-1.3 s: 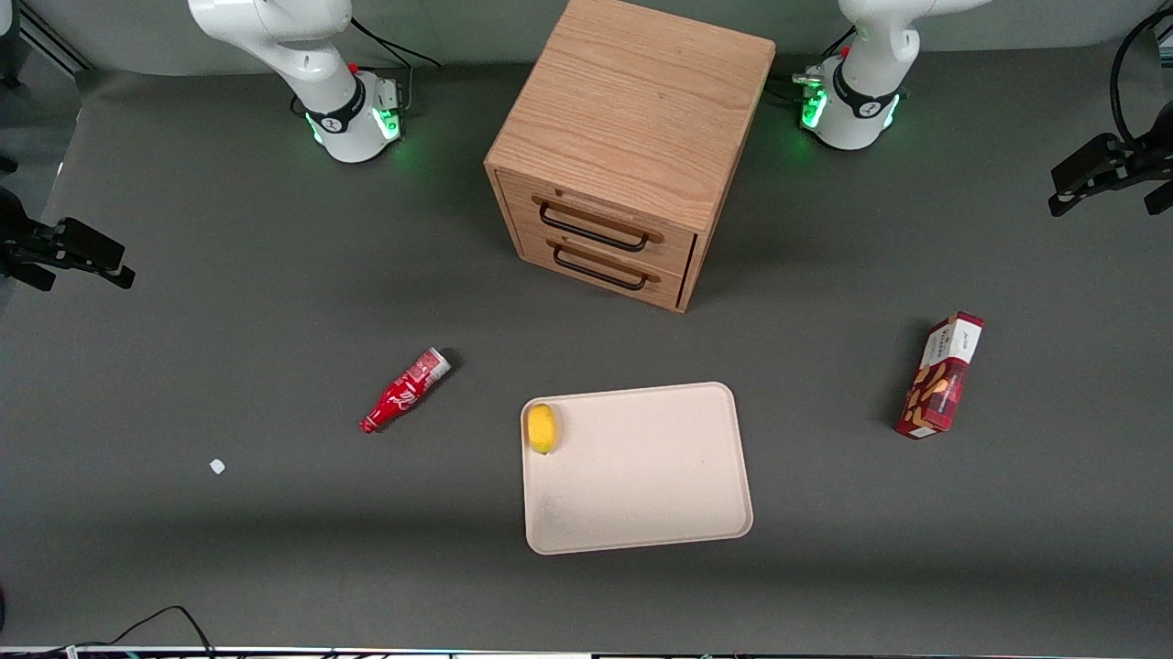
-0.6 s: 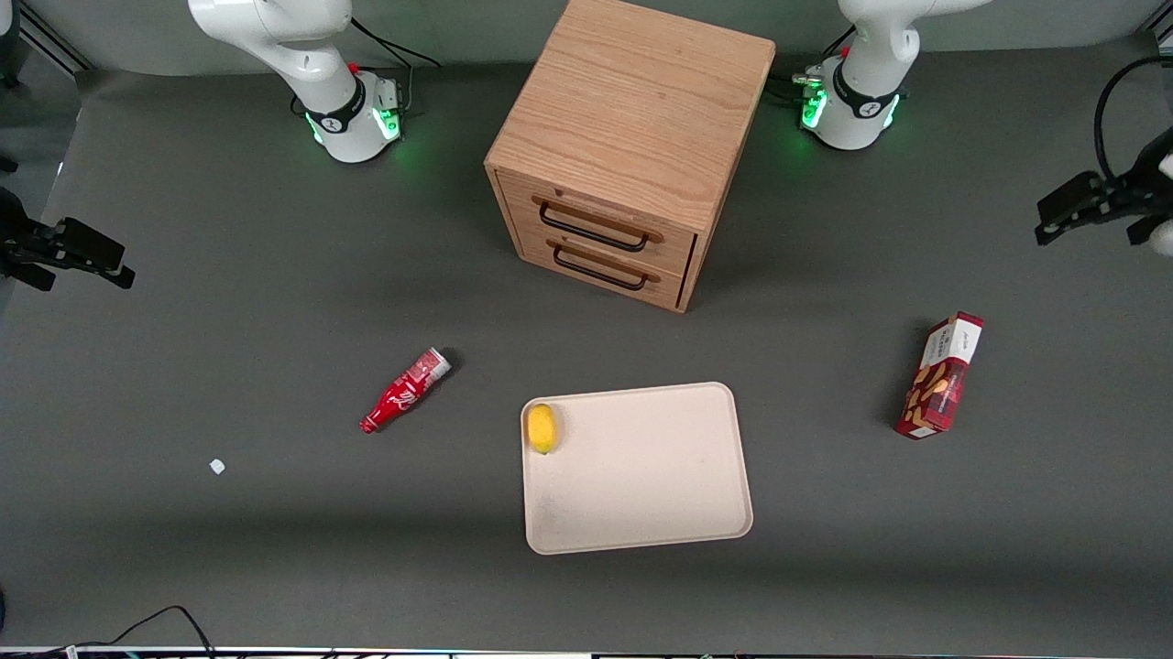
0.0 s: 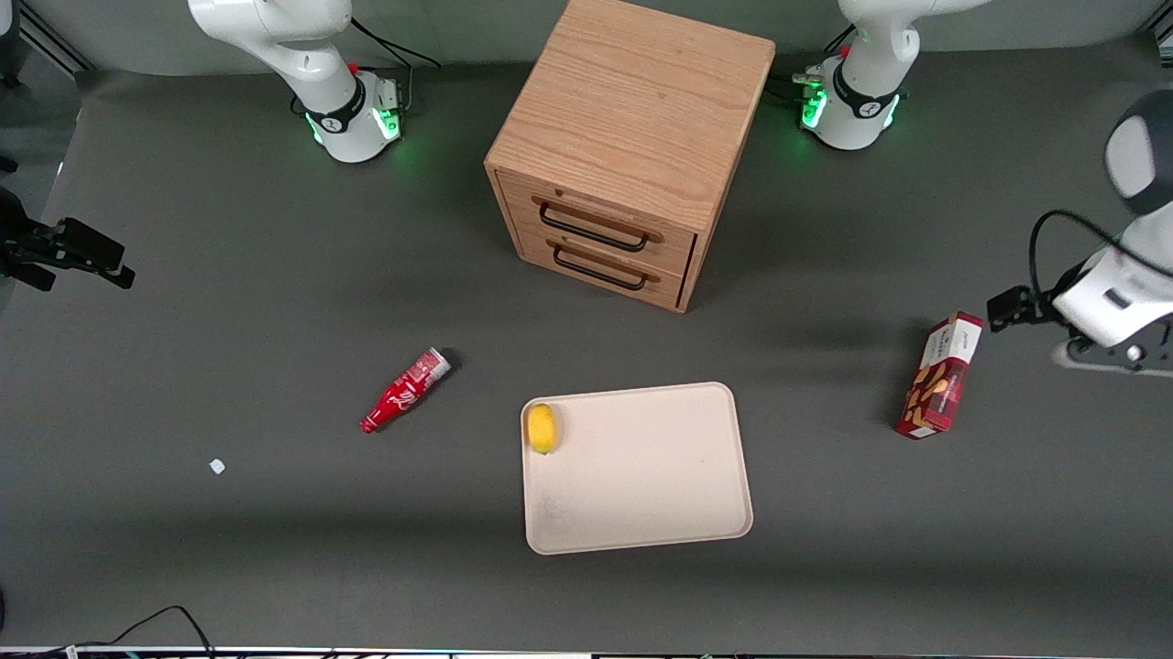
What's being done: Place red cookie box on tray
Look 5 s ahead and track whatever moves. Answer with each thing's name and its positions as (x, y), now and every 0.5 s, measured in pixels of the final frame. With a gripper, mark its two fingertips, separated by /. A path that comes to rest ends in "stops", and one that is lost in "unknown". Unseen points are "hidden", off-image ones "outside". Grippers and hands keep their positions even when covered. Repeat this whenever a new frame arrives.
red cookie box: (940, 375) (940, 375) (940, 375) (940, 375) (939, 377) (947, 383) (946, 392) (863, 411) (760, 446) (730, 451) (728, 452)
gripper: (994, 326)/(1066, 331) (948, 372)/(1011, 381) (916, 381)/(970, 390) (914, 377)/(964, 388) (928, 382)/(941, 385) (936, 382)/(947, 385) (942, 397)/(954, 400) (855, 421)/(867, 423) (748, 462)/(759, 462) (721, 461)/(731, 460) (721, 462)/(732, 461)

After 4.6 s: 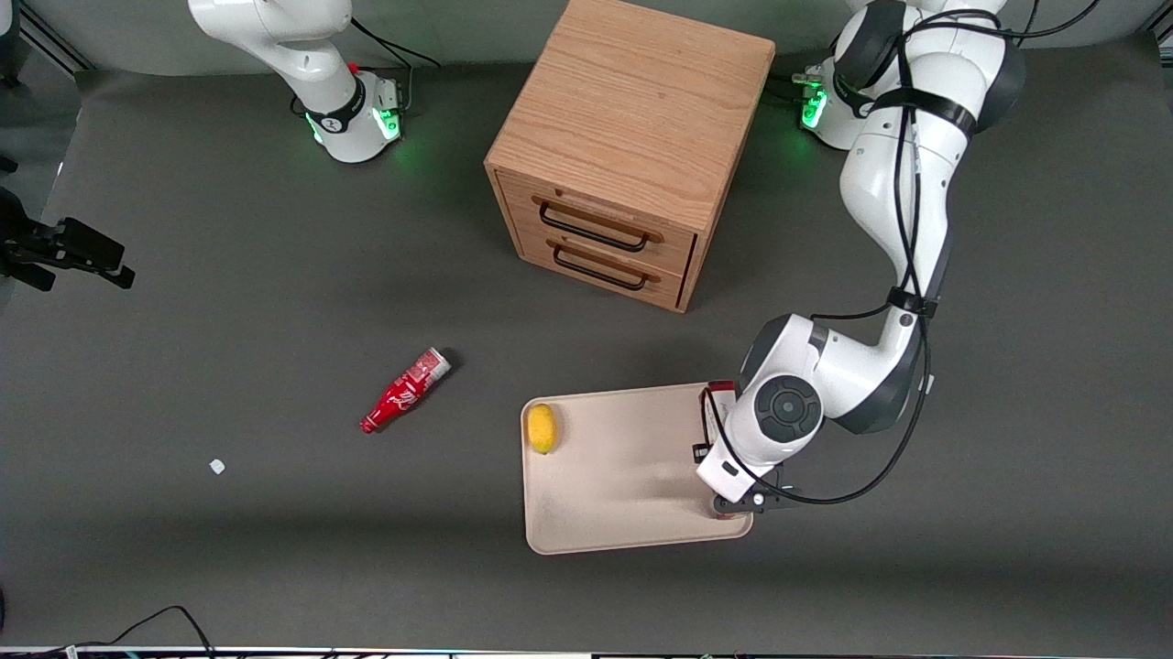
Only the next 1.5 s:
gripper: (721, 460)/(731, 459) (719, 463)/(736, 461) (701, 474)/(754, 469) (752, 480)/(811, 468)

